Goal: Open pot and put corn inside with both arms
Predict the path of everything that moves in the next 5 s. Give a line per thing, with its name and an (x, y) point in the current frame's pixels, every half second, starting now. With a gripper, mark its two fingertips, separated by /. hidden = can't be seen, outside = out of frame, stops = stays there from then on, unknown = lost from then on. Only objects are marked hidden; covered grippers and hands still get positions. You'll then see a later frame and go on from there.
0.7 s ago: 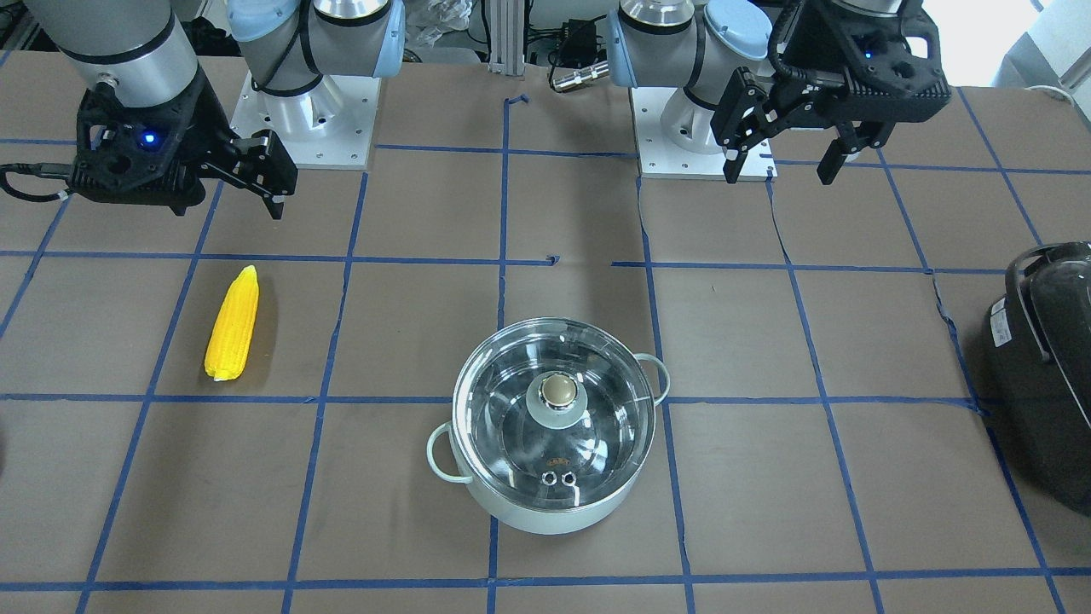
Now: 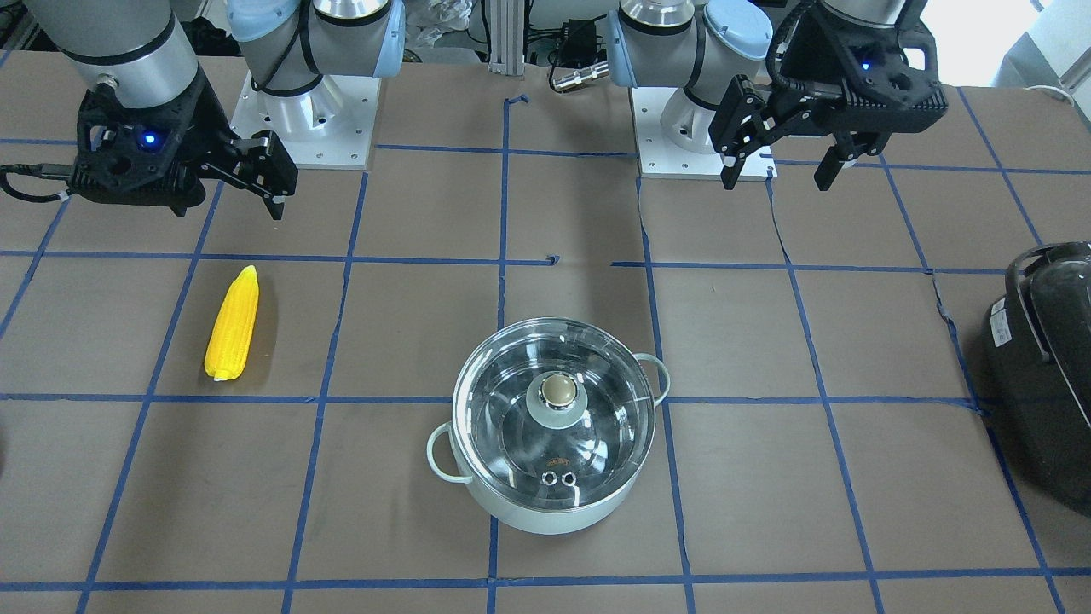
glass pot lid: (554, 411) (554, 411) (554, 411) (554, 411) (554, 411) (554, 411) (554, 411) (554, 411) (553, 410) (583, 409) (715, 408)
robot's left gripper: (814, 186)/(729, 184) (813, 187)/(728, 185) (810, 189)/(726, 187) (794, 196)/(708, 195) (672, 308)/(591, 308) (596, 381)/(519, 381) (592, 399)/(519, 398) (593, 402)/(534, 403) (588, 404)/(539, 404) (579, 400)/(538, 399) (702, 391)/(659, 394)
robot's right gripper: (278, 214)/(190, 210) (280, 214)/(193, 211) (280, 214)/(193, 210) (278, 215)/(191, 211) (268, 225)/(180, 219) (228, 271)/(147, 261) (239, 314)/(172, 301) (261, 333)/(202, 322) (261, 331)/(204, 322) (261, 334)/(211, 327) (229, 352)/(201, 348)

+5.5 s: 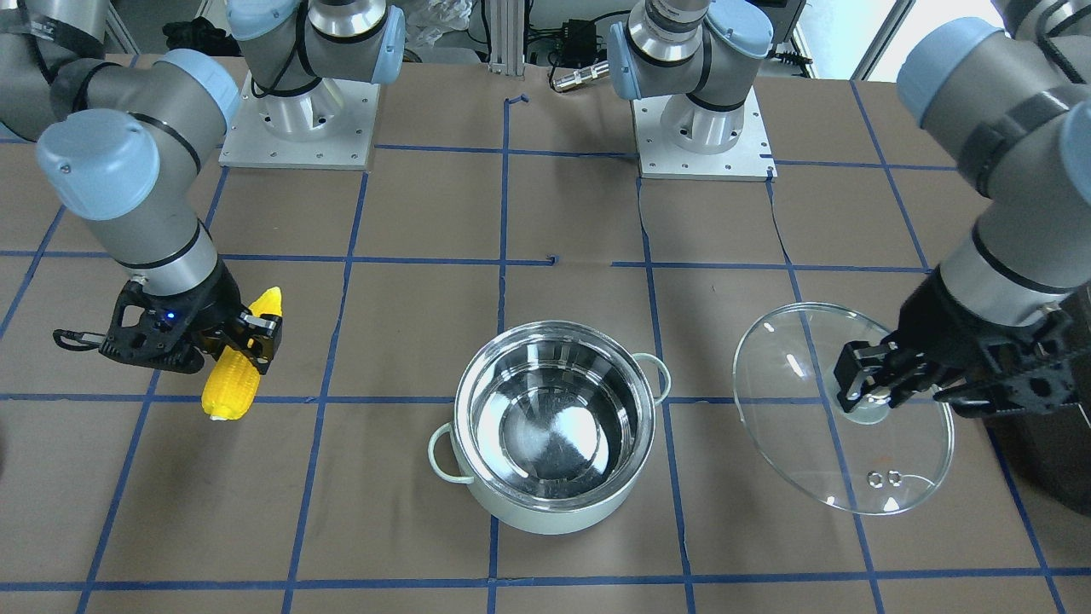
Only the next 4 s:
yellow corn cob: (242, 355) (393, 391) (533, 425) (542, 427) stops
robot's left gripper: (901, 401)/(862, 404) (902, 420)/(868, 419) (881, 424)/(848, 421) (873, 424)/(841, 421) (880, 425)/(836, 420) (886, 412)/(819, 407) (822, 314)/(741, 309) (786, 228)/(697, 221) (788, 198)/(699, 191)
robot's right gripper: (289, 371)/(257, 366) (457, 409)/(427, 404) (549, 420)/(520, 419) (575, 425)/(545, 427) (590, 419)/(519, 425) (516, 404)/(432, 406) (346, 314)/(255, 311) (271, 233)/(181, 234) (270, 211)/(180, 213)

